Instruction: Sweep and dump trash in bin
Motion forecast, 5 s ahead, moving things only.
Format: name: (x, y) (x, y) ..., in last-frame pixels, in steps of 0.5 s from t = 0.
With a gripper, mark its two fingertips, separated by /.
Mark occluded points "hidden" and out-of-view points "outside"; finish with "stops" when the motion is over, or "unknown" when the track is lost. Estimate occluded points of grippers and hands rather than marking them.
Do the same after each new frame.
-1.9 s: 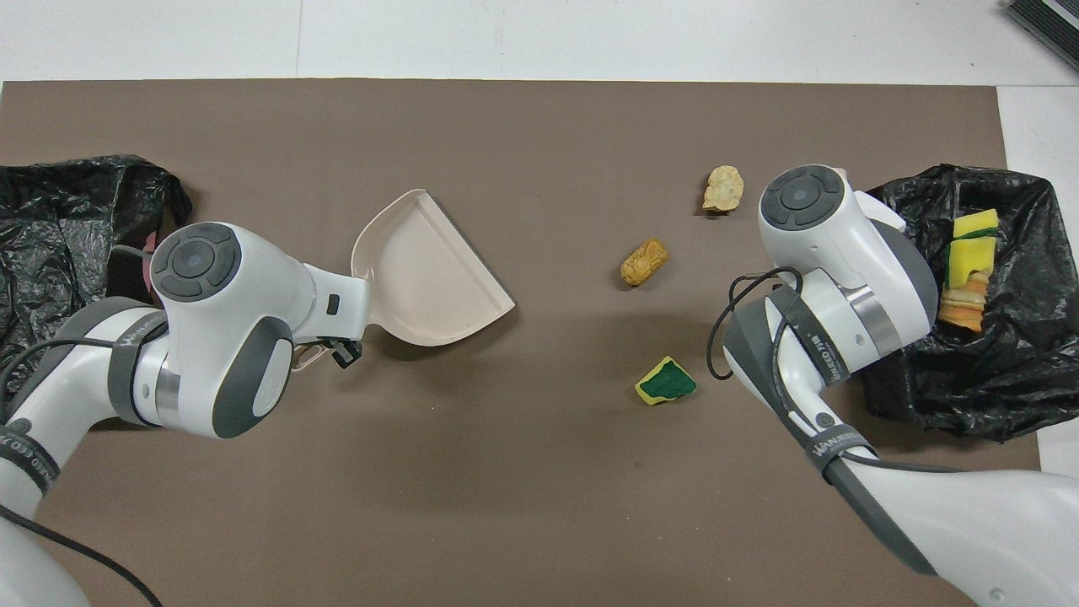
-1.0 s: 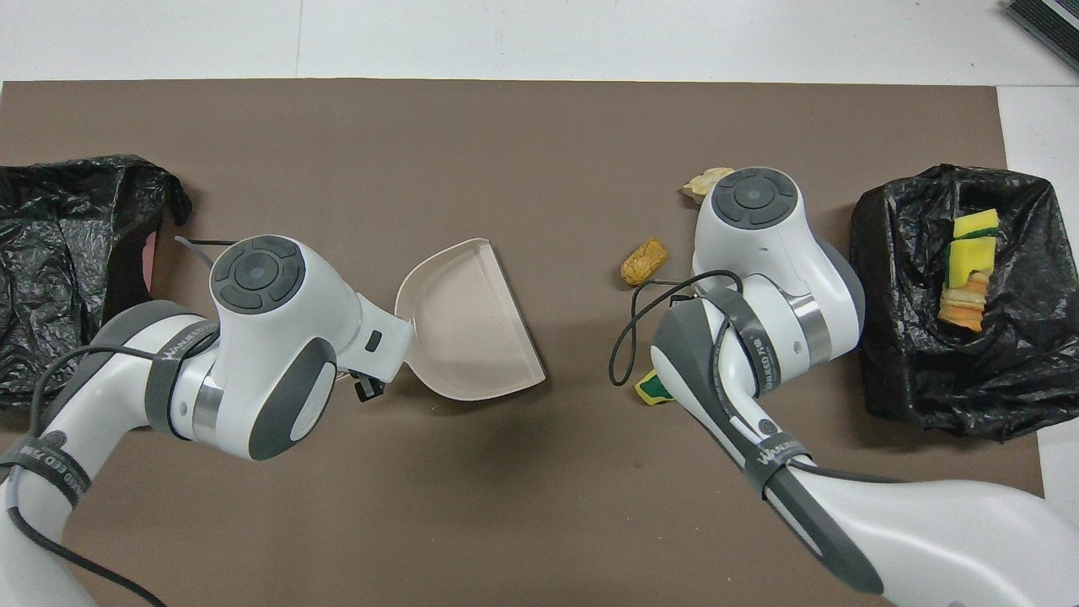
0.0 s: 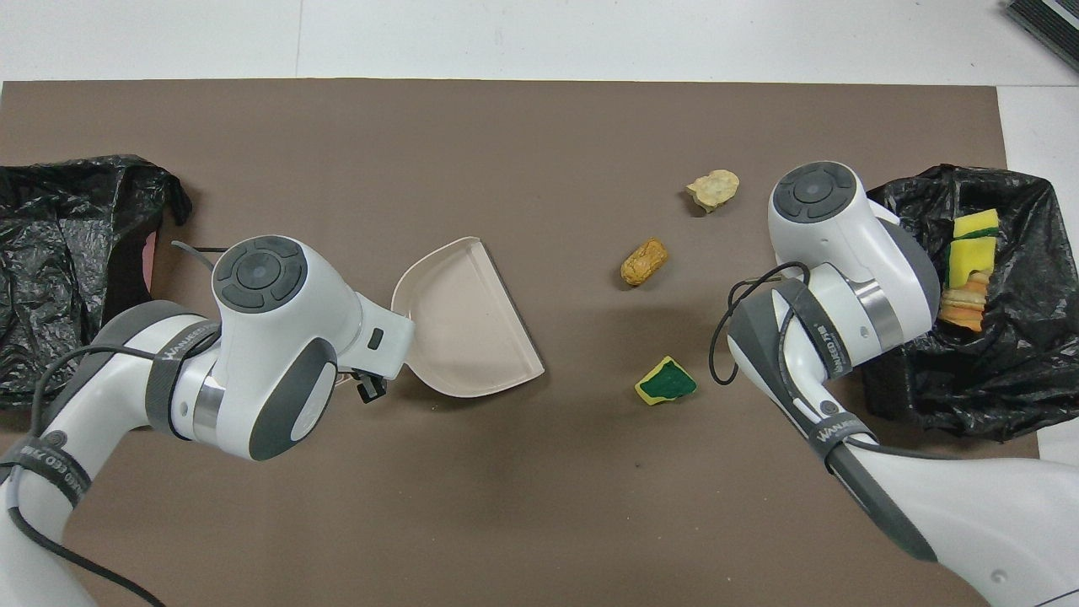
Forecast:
beige hand brush: hidden (728, 273) (658, 292) (720, 244) (713, 241) (631, 277) (571, 307) (633, 280) (747, 273) (719, 298) (622, 311)
striped croissant piece: (711, 191) (673, 183) (640, 185) (639, 182) (636, 182) (545, 218) (487, 245) (487, 247) (505, 258) stops
pale bread piece: hidden hidden hidden (691, 285) (694, 285) hidden hidden (695, 285) (695, 285) (680, 289) (590, 299)
brown nugget: (642, 261) (642, 261) (601, 280) (598, 277) (601, 277) (580, 298) (559, 329) (552, 342) (553, 348) stops
robot's right gripper: (836, 316)/(817, 317) (773, 308)/(757, 314) (689, 325)/(675, 334) (748, 288)/(732, 295) (750, 270)/(736, 278) (662, 298)/(649, 308) (598, 352)/(585, 363) (658, 322)/(643, 331) (787, 308)/(771, 313) (744, 342)/(728, 344) (641, 347)/(625, 351)

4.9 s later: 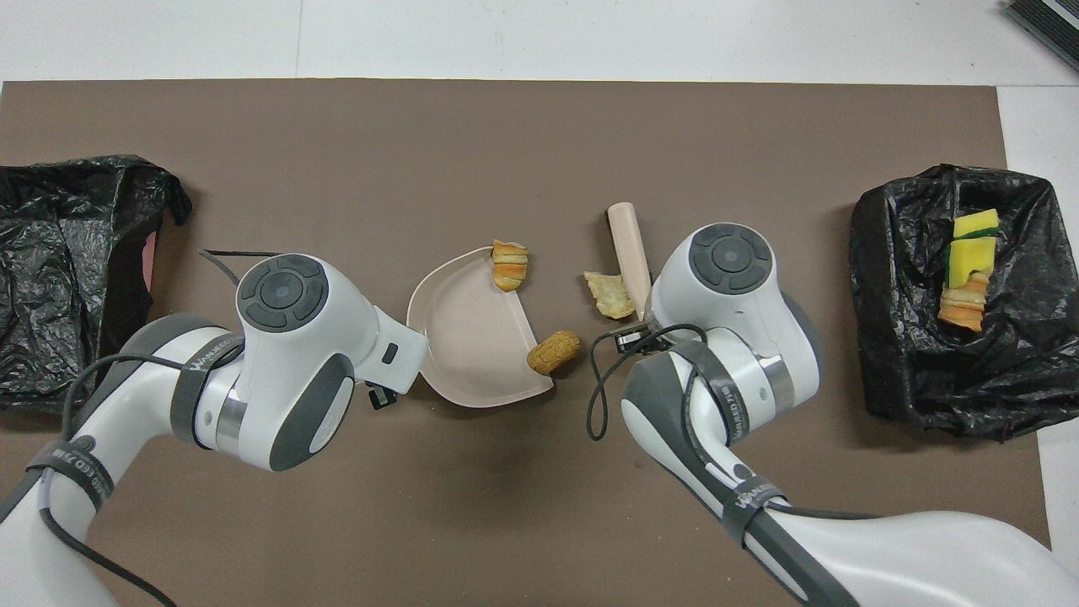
beige dustpan: (462, 332) (460, 334) (459, 337) (457, 342) (455, 348) (455, 349) (455, 349) (454, 348) (452, 346) (426, 331) (409, 315)
beige hand brush: (641, 305) (557, 333) (543, 337) (599, 338) (716, 355) (749, 408) (686, 421) (602, 403) (517, 378) (563, 343) (577, 343)
striped croissant piece: (509, 265) (504, 268) (474, 284) (459, 295) (459, 300) (459, 302) (459, 302) (458, 301) (457, 300) (424, 285) (401, 270)
pale bread piece: (609, 293) (522, 324) (474, 356) (447, 376) (445, 383) (445, 384) (445, 384) (440, 380) (433, 375) (414, 357) (399, 342)
brown nugget: (553, 351) (541, 364) hidden hidden (548, 374) (548, 374) (548, 374) (517, 380) (477, 387) (457, 368) (443, 349)
green and yellow sponge: hidden hidden hidden hidden (666, 381) (666, 381) (632, 378) (563, 372) (487, 365) (487, 340) (480, 316)
robot's left gripper: (386, 374)/(379, 355) (386, 375)/(379, 356) (385, 375)/(377, 356) (380, 374)/(374, 355) (379, 383)/(373, 364) (379, 383)/(373, 364) (378, 384)/(373, 364) (378, 384)/(373, 364) (378, 384)/(372, 364) (358, 377)/(349, 360) (343, 369)/(333, 352)
robot's right gripper: (666, 343)/(651, 346) (575, 374)/(560, 379) (528, 403)/(512, 408) (628, 382)/(610, 385) (735, 412)/(716, 411) (766, 467)/(748, 465) (700, 478)/(682, 476) (594, 446)/(577, 445) (509, 430)/(492, 429) (578, 397)/(560, 398) (602, 393)/(584, 393)

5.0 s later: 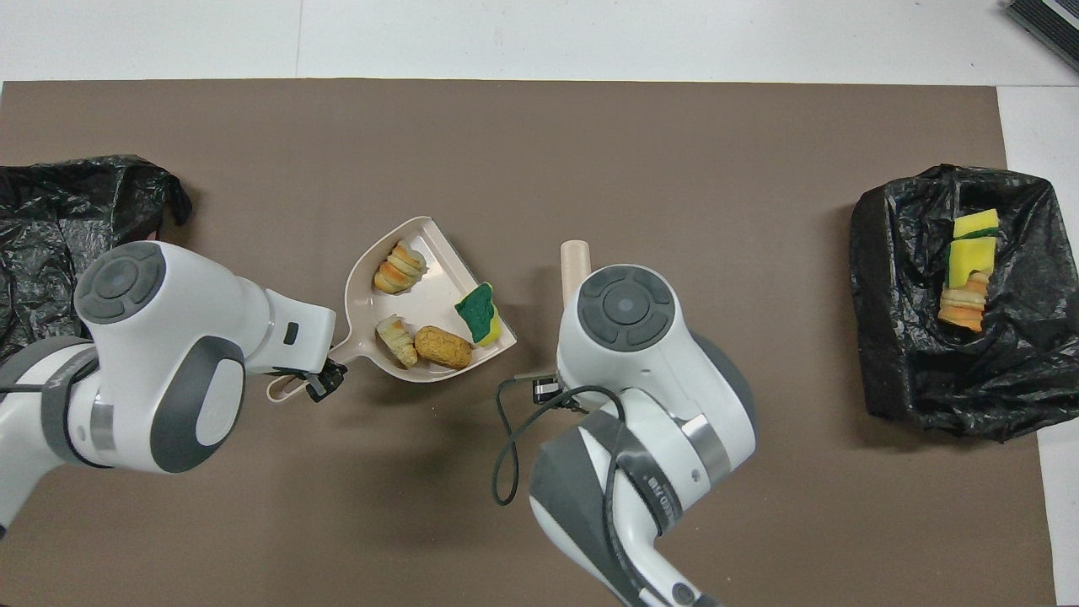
beige dustpan: (408, 314) (275, 291) (100, 291) (18, 298) (2, 302) hidden hidden (79, 199) (257, 182) (452, 207) (510, 235)
beige hand brush: (577, 344) (520, 444) (499, 470) (492, 479) stops
striped croissant piece: (400, 268) (260, 247) (72, 249) hidden hidden (11, 245) hidden hidden (3, 250) stops
pale bread piece: (398, 341) (275, 323) (90, 326) hidden hidden (29, 314) (42, 315) stops
brown nugget: (442, 347) (323, 318) (142, 311) hidden hidden (61, 336) (66, 347) stops
green and yellow sponge: (479, 314) (351, 275) (164, 267) (44, 274) (23, 274) (56, 259) hidden hidden (57, 258) stops
robot's left gripper: (339, 368)/(328, 351) (210, 367)/(195, 351) (24, 381)/(4, 371) outside outside outside outside outside (231, 267)/(205, 258) (450, 290)/(427, 287) (511, 310)/(490, 308)
robot's right gripper: (598, 398)/(580, 399) (537, 500)/(518, 501) (508, 532)/(490, 533) (537, 506)/(475, 506) (667, 373)/(590, 387) (862, 278)/(777, 297) (976, 280)/(888, 293) (1014, 287)/(926, 294) stops

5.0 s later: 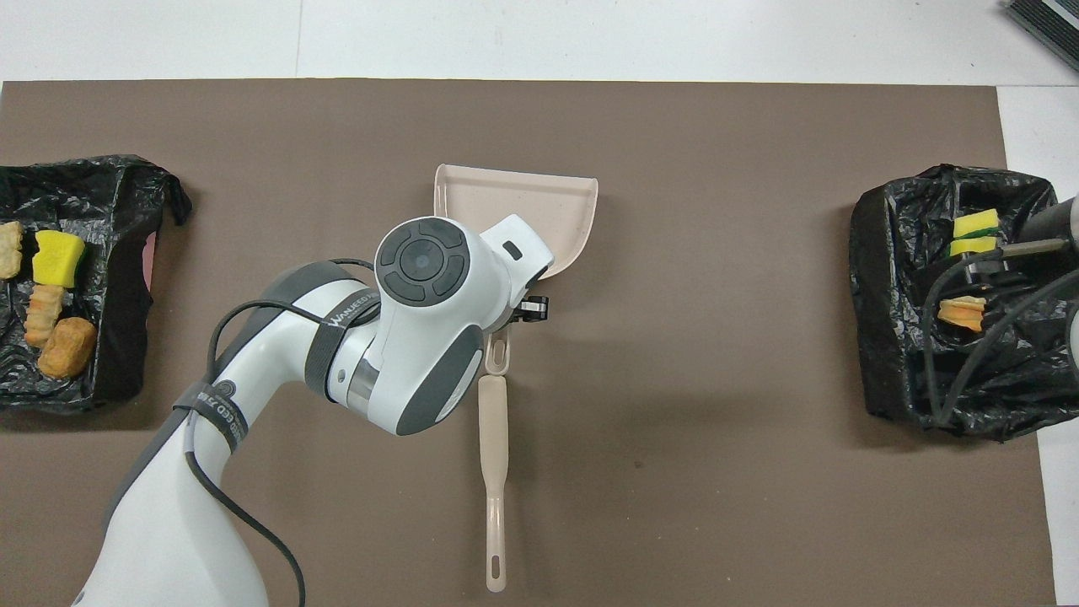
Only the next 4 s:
beige dustpan: (513, 238) (529, 265) stops
robot's left gripper: (513, 311)/(492, 310) (533, 328)/(513, 328) (514, 298)/(452, 303) (347, 289)/(275, 289) (209, 302)/(133, 297) (130, 314)/(35, 304) (101, 314)/outside (112, 308)/(12, 297) (113, 306)/(13, 296)

